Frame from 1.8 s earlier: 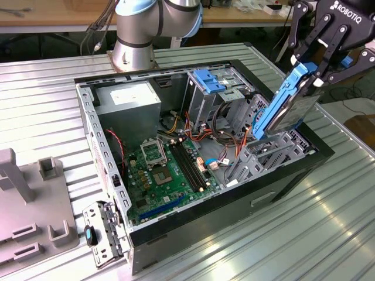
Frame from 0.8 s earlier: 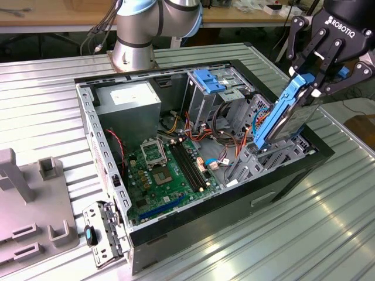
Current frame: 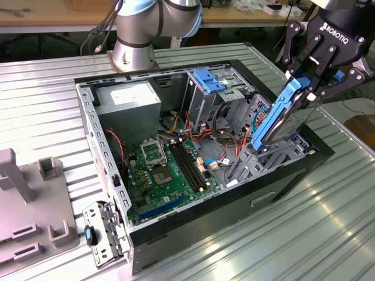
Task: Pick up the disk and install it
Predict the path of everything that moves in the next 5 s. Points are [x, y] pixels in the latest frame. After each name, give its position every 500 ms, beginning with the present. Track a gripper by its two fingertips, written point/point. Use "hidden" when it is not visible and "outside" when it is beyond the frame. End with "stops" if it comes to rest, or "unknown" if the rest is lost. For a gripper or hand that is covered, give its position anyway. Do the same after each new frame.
hard disk in blue caddy: [296, 110] [294, 112] [291, 114] [290, 115] [289, 116] [289, 117] [288, 118] [287, 119] [286, 121] [284, 123] [283, 125]
gripper: [290, 93]/[301, 104] [288, 95]/[299, 106] [286, 97]/[297, 108] [285, 98]/[296, 108] [284, 99]/[294, 110] [283, 100]/[293, 111] [282, 101]/[292, 112] [281, 103]/[292, 114] [281, 104]/[291, 115] [279, 106]/[290, 117] [278, 108]/[288, 119]

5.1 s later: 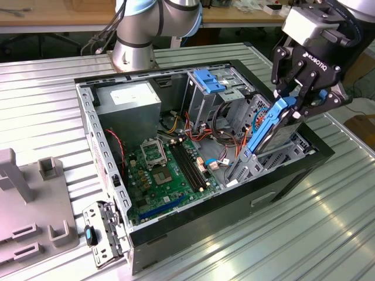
hard disk in blue caddy: [282, 125] [281, 127] [279, 129] [278, 131] [277, 132] [276, 134] [275, 135] [269, 144] [258, 157] stops
gripper: [277, 108]/[287, 119] [276, 110]/[286, 121] [274, 112]/[284, 123] [273, 114]/[282, 125] [271, 117]/[280, 127] [269, 118]/[278, 129] [269, 119]/[278, 129] [268, 117]/[279, 131] [268, 117]/[279, 131] [282, 122]/[283, 122] [287, 121]/[287, 121]

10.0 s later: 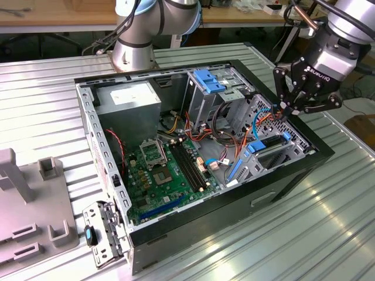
gripper: [284, 116]/[284, 116] [284, 116]/[285, 116] [287, 115]/[287, 115] [290, 114]/[290, 114] [292, 113]/[293, 113] stops

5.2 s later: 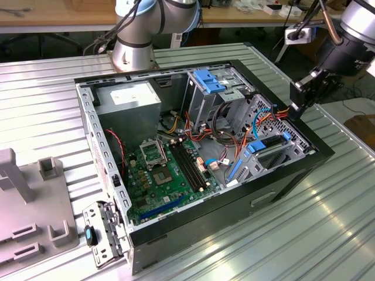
gripper: [293, 115]/[294, 114] [294, 115]/[294, 115] [294, 115]/[294, 115] [294, 115]/[294, 115] [294, 116]/[294, 115] [294, 116]/[294, 116] [294, 115]/[294, 115] [299, 113]/[300, 113] [301, 112]/[301, 112] [299, 109]/[299, 109] [299, 108]/[299, 108]

